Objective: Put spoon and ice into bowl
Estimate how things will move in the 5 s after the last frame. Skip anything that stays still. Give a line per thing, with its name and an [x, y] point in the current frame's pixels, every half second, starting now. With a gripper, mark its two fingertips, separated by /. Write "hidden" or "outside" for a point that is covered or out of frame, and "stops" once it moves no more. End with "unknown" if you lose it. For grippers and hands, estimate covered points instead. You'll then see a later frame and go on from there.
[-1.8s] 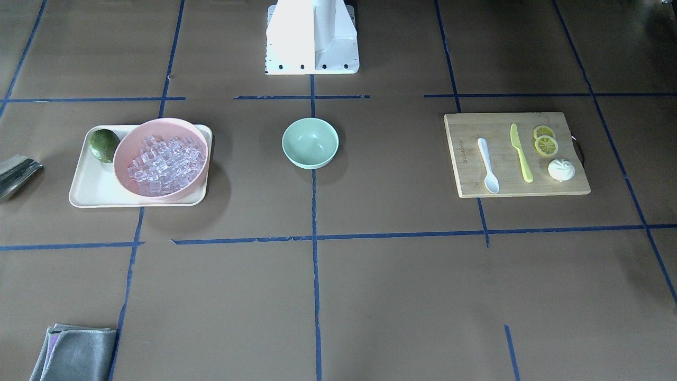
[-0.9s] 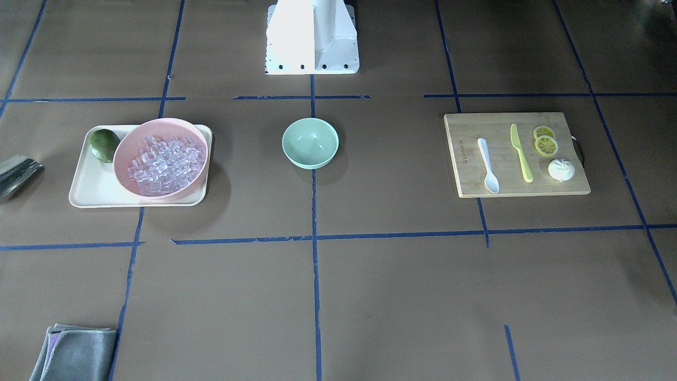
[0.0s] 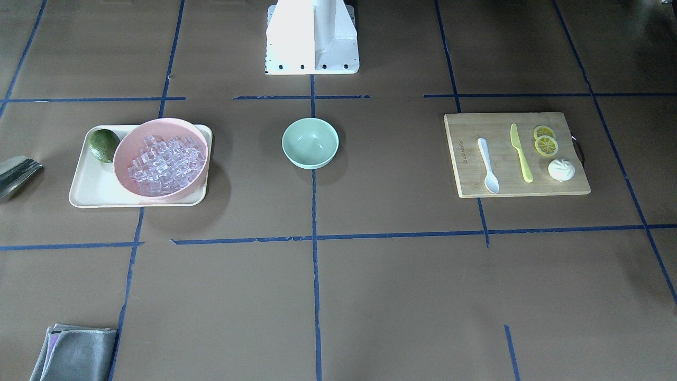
white plastic spoon: [488, 166] [488, 166] [488, 166] [488, 166] [488, 166] [488, 166] [488, 166] [488, 166] [487, 166] [487, 166] [467, 162]
robot's left gripper: outside [648, 150]/[607, 142] [577, 150]/[539, 145] [531, 157]/[495, 156] [517, 164]/[483, 163] [507, 169]/[475, 168] [504, 170]/[475, 169] [499, 171]/[474, 170] [496, 171]/[474, 170] [489, 170]/[481, 170] [488, 169]/[482, 168]

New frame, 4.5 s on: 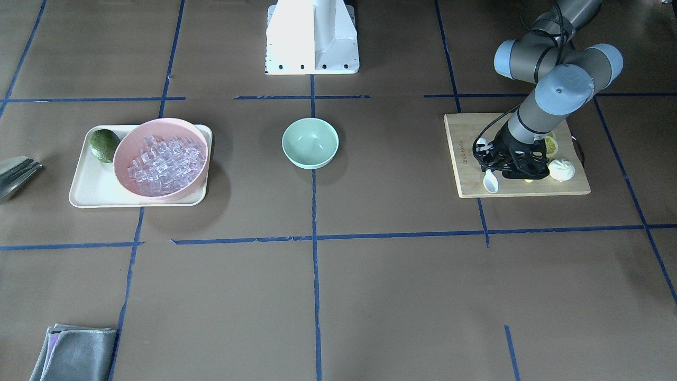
white plastic spoon: [487, 166] [465, 162] [443, 158] [415, 152] [352, 139] [316, 133] [312, 134] [308, 136] stops
robot's left gripper: [489, 170]/[482, 170] [487, 168]/[482, 168] [473, 163]/[467, 163] [409, 154]/[404, 154] [344, 134]/[339, 135] [311, 137]/[305, 138] [307, 133]/[301, 134] [308, 129]/[302, 131] [332, 122]/[301, 128] [379, 122]/[342, 128] [449, 117]/[409, 119]
robot's right gripper: outside outside outside outside [45, 153]/[6, 153] [115, 150]/[76, 148] [130, 148]/[90, 146] [139, 146]/[100, 144] [155, 146]/[116, 144] [167, 150]/[127, 149] [171, 153]/[130, 154]

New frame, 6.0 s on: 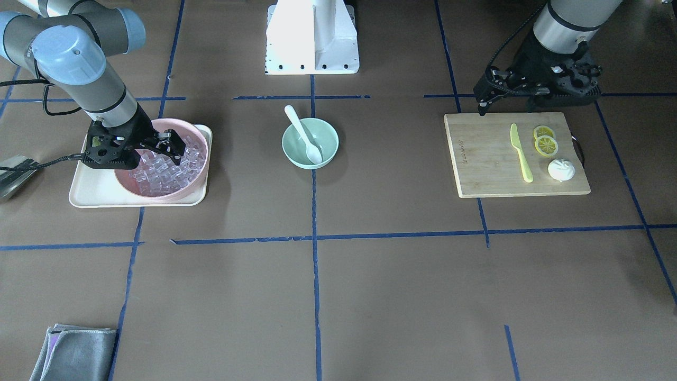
clear ice cube: [170, 162] [170, 162] [170, 162] [170, 162] [170, 162] [170, 162] [170, 162] [169, 161] [180, 157] [220, 150] [259, 142]
robot's left gripper: [523, 113]/[479, 115] [530, 111]/[486, 114] [531, 111]/[488, 114] [533, 111]/[489, 114] [533, 111]/[489, 114] [532, 111]/[489, 114] [533, 111]/[489, 114] [532, 111]/[489, 114] [531, 109]/[488, 112] [539, 109]/[495, 110] [617, 111]/[569, 106]
robot's right gripper: [178, 162]/[141, 161] [178, 164]/[145, 162] [176, 165]/[147, 164] [174, 165]/[152, 164] [172, 165]/[154, 164] [171, 165]/[153, 164] [170, 166]/[152, 165] [169, 165]/[154, 165] [168, 157]/[154, 157] [192, 143]/[178, 143] [263, 142]/[249, 143]

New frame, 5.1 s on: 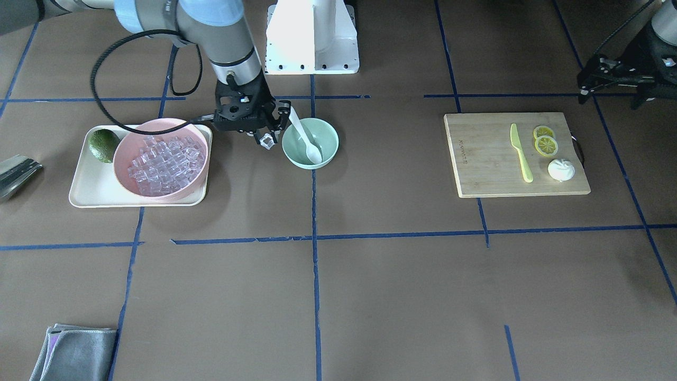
clear ice cube: [268, 141] [288, 146] [309, 151] [320, 152] stops
robot's left gripper: [630, 110]/[582, 105] [664, 102]/[616, 101] outside/[649, 107] outside/[655, 112] outside outside outside outside stops
robot's right gripper: [277, 142]/[263, 143] [313, 138]/[300, 138] [320, 135]/[306, 136] [330, 129]/[294, 132] [262, 136]/[217, 139] [132, 149]/[79, 158] [2, 155]/outside outside outside stops

